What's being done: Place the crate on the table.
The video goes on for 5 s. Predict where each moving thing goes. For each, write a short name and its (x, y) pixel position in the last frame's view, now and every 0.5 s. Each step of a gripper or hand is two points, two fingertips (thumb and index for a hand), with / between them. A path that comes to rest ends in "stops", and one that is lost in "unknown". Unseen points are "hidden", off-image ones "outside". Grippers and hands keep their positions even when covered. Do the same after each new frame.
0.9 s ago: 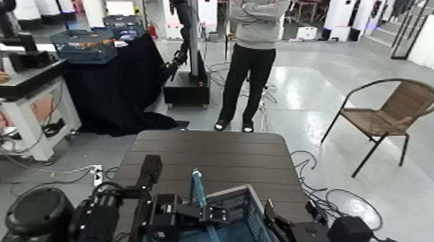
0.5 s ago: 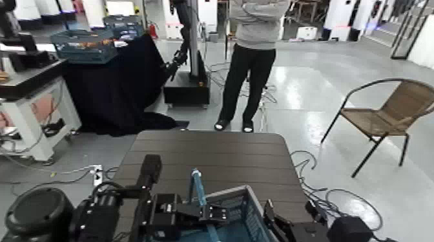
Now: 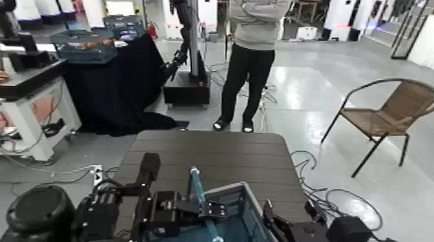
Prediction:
blue crate with handle: (214, 223) (212, 212) (212, 205) (213, 199) (213, 197) (210, 201) (215, 205) (215, 207) (213, 207) (209, 206) (206, 206)
hand on the left: outside outside (238, 4)/(241, 6) (224, 4)/(228, 6) (228, 9)/(231, 11) (236, 14)/(240, 16) (241, 27)/(244, 33) (240, 37)/(242, 43) (239, 39)/(242, 45) (239, 37)/(242, 43) (239, 35)/(242, 41)
hand on the right: outside outside outside outside outside outside (212, 126)/(221, 135) (228, 151)/(235, 155) (231, 154)/(237, 155) (223, 136)/(228, 139) (215, 118)/(220, 123)
robot's left gripper: (228, 211)/(229, 211) (233, 203)/(233, 202) (235, 192)/(235, 191) (235, 184)/(236, 184) (233, 182)/(233, 182) (230, 178)/(230, 177) (225, 177)/(228, 171) (215, 173)/(220, 166) (193, 160)/(202, 157) (172, 153)/(186, 151) (148, 162)/(167, 162)

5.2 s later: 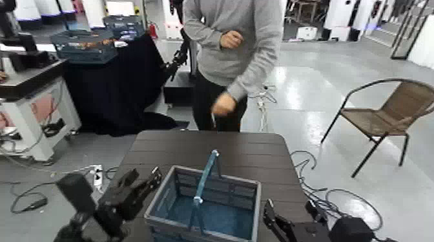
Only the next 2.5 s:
robot's left gripper: (138, 171)/(159, 169) (111, 195)/(139, 191) (111, 208)/(141, 204) (108, 210)/(139, 206) stops

